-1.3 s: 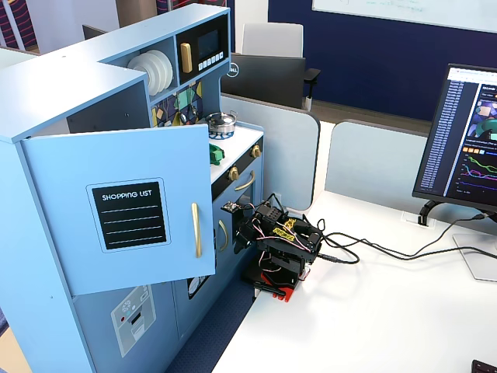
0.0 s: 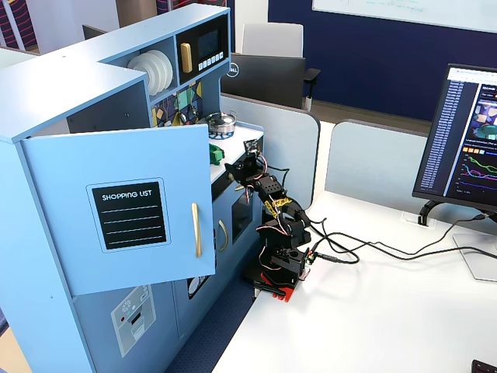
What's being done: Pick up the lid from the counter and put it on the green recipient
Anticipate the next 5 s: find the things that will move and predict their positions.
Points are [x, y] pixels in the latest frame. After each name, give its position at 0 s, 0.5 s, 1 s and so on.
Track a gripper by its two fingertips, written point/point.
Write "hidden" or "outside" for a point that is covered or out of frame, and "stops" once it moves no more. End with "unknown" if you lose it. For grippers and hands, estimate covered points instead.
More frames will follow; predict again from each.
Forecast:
green pot: [202, 152] [202, 152] [202, 152] [201, 152] [201, 150] [191, 143] [177, 133] hidden hidden hidden hidden
black robot gripper: [225, 165]/[236, 162] [214, 155]/[226, 153] [212, 157]/[222, 153] [212, 156]/[217, 153] [212, 153]/[215, 150] [205, 146]/[209, 144] [195, 137]/[198, 134] [191, 141]/[194, 139] [190, 152]/[193, 150] [190, 155]/[196, 152] [188, 156]/[200, 149]

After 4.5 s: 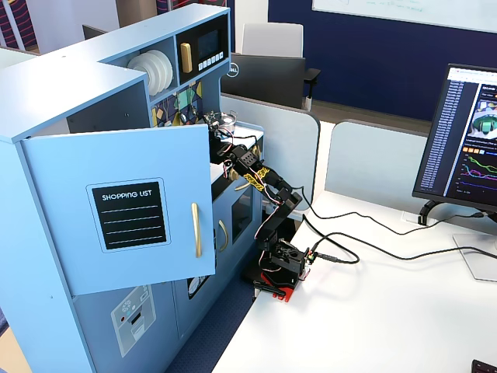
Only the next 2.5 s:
black robot gripper: [190, 155]/[196, 152] [188, 156]/[200, 149] [200, 155]/[211, 148] [215, 218]/[226, 212] [235, 253]/[238, 251] [234, 254]/[237, 253]

